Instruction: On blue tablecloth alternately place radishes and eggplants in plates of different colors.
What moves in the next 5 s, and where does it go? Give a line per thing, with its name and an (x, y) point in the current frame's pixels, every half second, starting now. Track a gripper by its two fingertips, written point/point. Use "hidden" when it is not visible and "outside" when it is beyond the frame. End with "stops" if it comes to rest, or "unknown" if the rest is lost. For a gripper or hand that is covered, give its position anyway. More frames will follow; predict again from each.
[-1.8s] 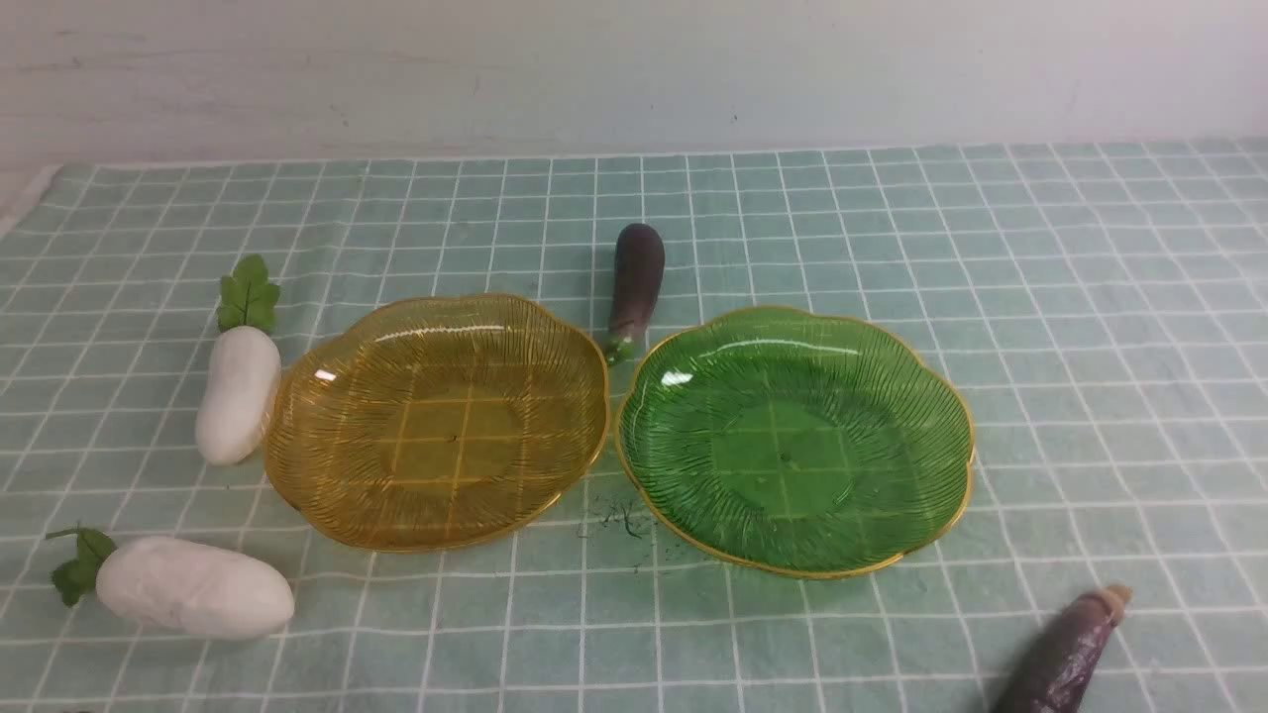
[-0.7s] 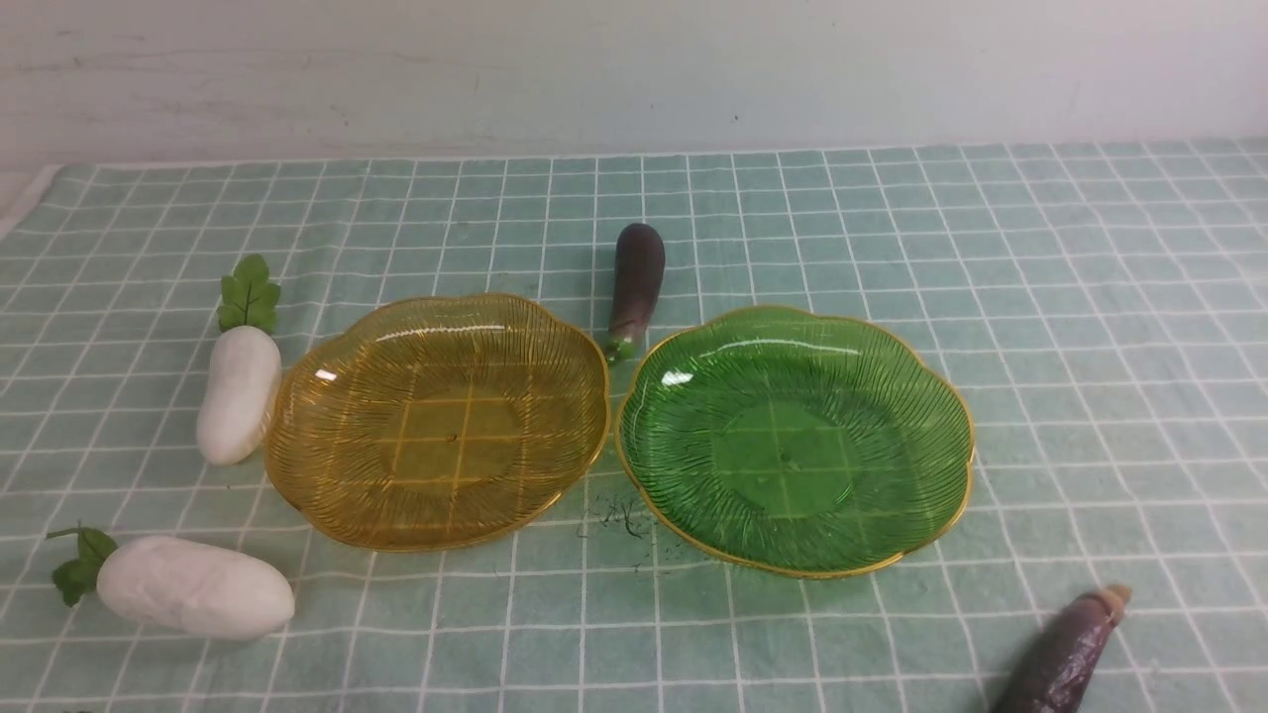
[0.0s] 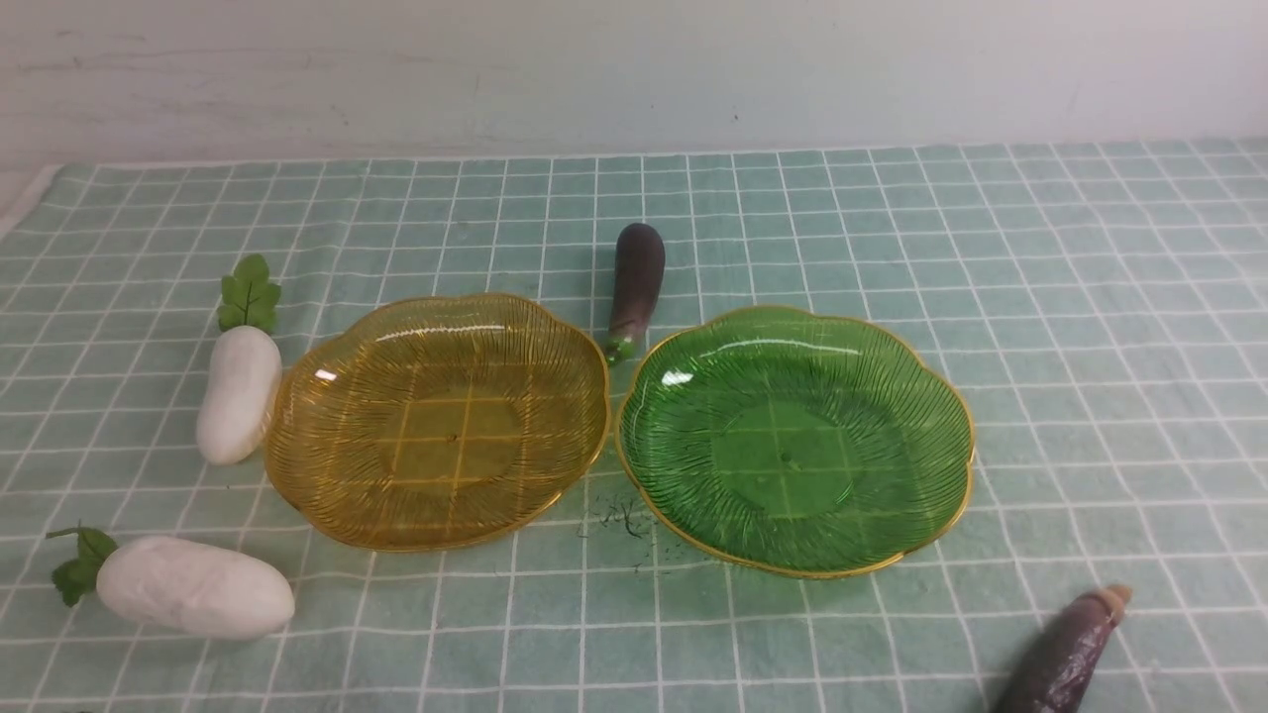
dark eggplant with brown stem: (1058, 664) (1058, 664) (1058, 664) (1058, 664) (1058, 664) (1095, 674) (1090, 518) (966, 450) (824, 412) (744, 387) (746, 390)
robot's left gripper: outside (184, 711)/(185, 711) outside outside outside outside outside outside outside outside outside
robot's right gripper: outside outside (1244, 704)/(1254, 707) (1105, 602)/(1193, 630) (1060, 597)/(1144, 628) (1068, 611)/(1129, 631) (1081, 412)/(1119, 423) (894, 311)/(924, 320) (870, 325)/(931, 339) (721, 215)/(783, 212) (635, 270)/(692, 266)

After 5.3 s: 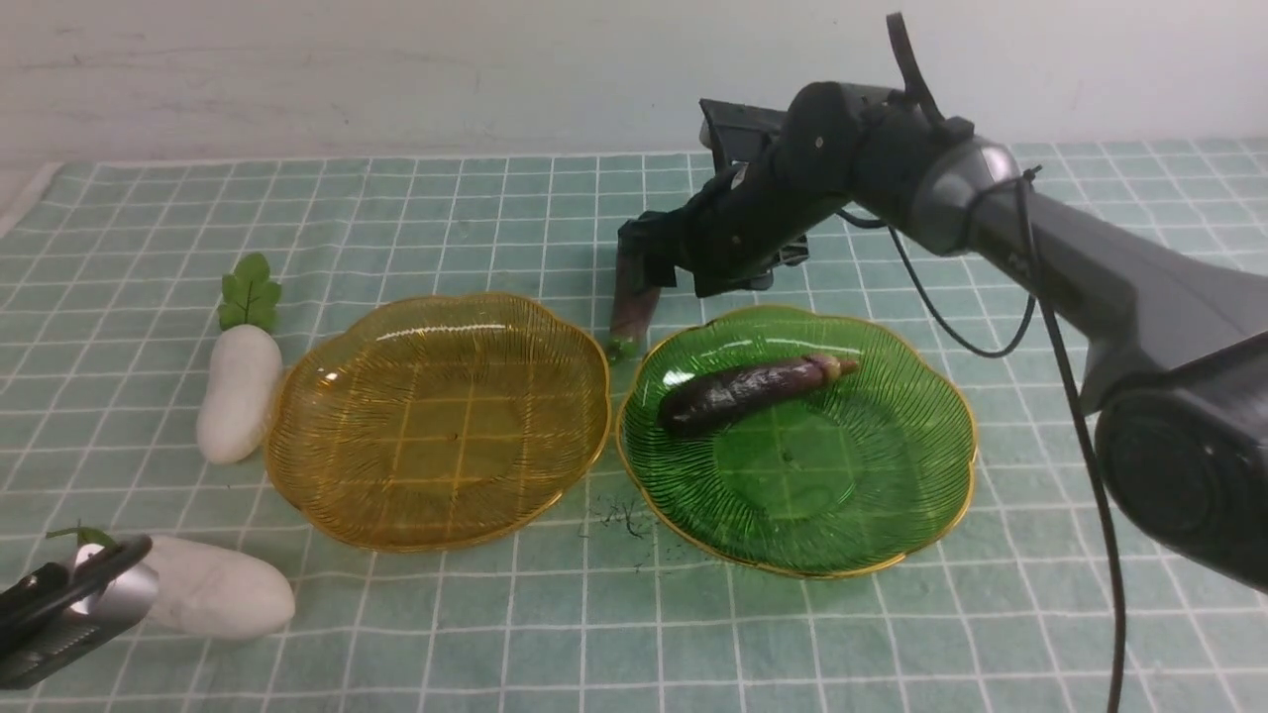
purple eggplant with green stem: (636, 289) (636, 289) (636, 289) hidden hidden (640, 297) (561, 97) (737, 234) (914, 372) (850, 411) (814, 427)
robot's left gripper: outside outside outside outside outside outside outside outside outside outside outside/(250, 702)
robot's right gripper: (629, 286)/(687, 287) (590, 273)/(642, 267) (580, 304)/(625, 305) (614, 309)/(656, 315) (613, 318)/(652, 323) (627, 316)/(662, 317) (566, 139)/(608, 133) (533, 146)/(578, 132) (954, 390)/(1006, 375) (854, 457)/(912, 439) (918, 370)/(975, 336)

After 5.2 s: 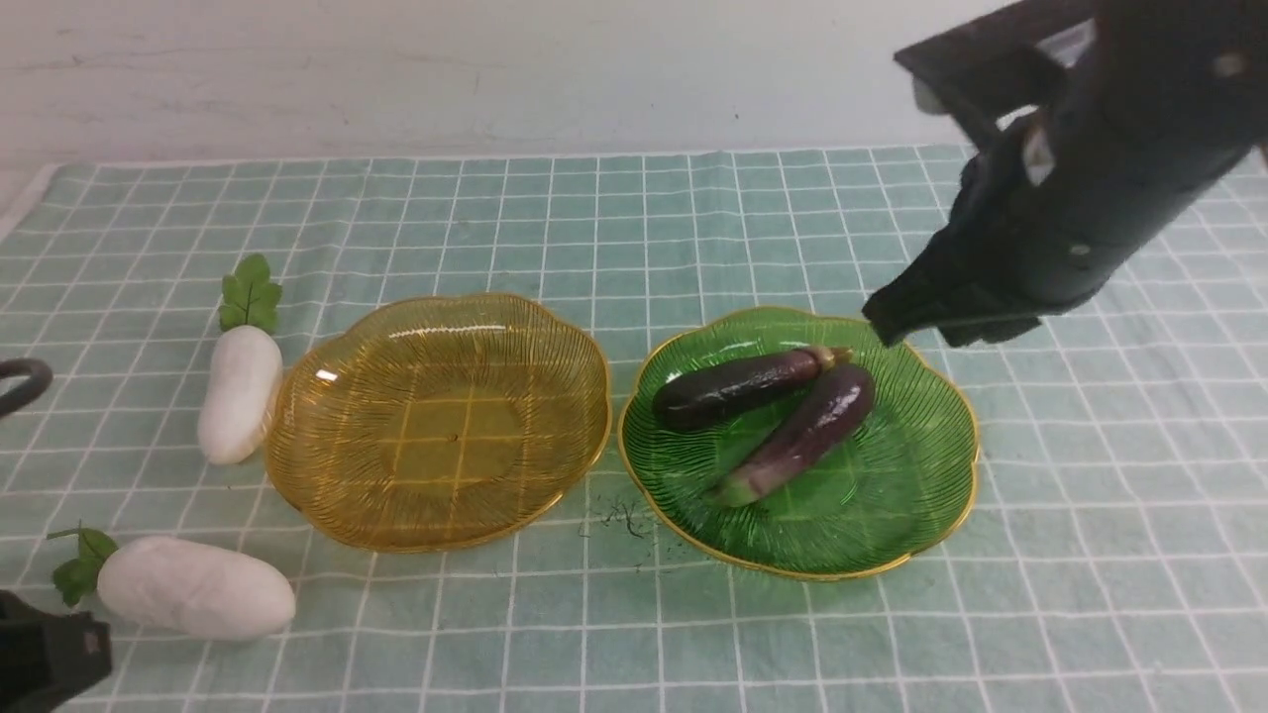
white radish with small leaves: (184, 586) (184, 586) (184, 586) (134, 539) (120, 496) (258, 470) (395, 445) (412, 443) stops
white radish with large leaves: (240, 374) (240, 374) (240, 374) (240, 374) (240, 374) (240, 374) (240, 374) (240, 374) (205, 362) (339, 379) (464, 409)
robot's left gripper: (43, 669)/(96, 654) (63, 623)/(150, 582) (112, 635)/(199, 564) (137, 661)/(205, 607) (121, 477)/(200, 450) (358, 445)/(429, 429) (265, 361)/(363, 349) (181, 379)/(268, 352) (201, 404)/(259, 386) (298, 375)/(362, 361) (417, 414)/(498, 405)
robot's right gripper: (960, 325)/(970, 320) outside outside outside outside outside outside outside outside outside outside

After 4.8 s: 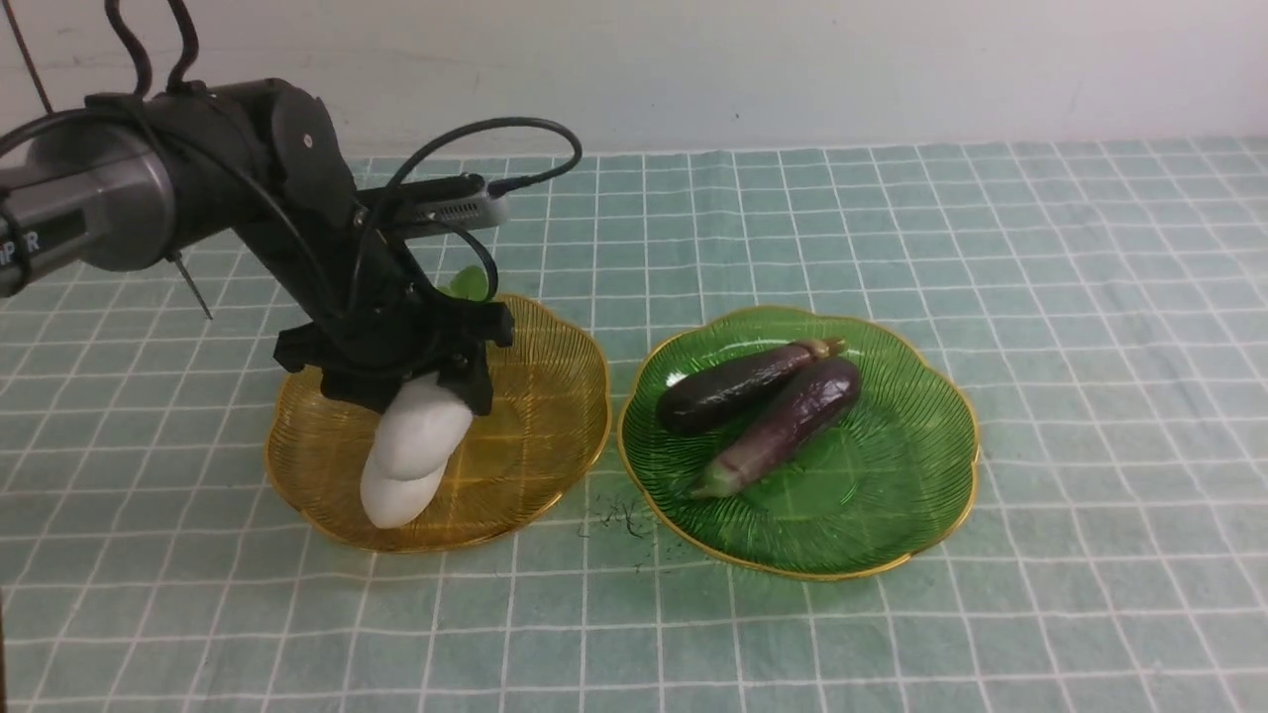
white radish with large leaves: (434, 392) (499, 427) (492, 428) (481, 426) stops
robot's left gripper: (417, 412)/(481, 405) (418, 420)/(498, 411) (448, 418)/(449, 418) (435, 395)/(435, 395) (358, 345)/(358, 345) (261, 244)/(261, 244) outside outside (193, 698)/(193, 698) outside outside

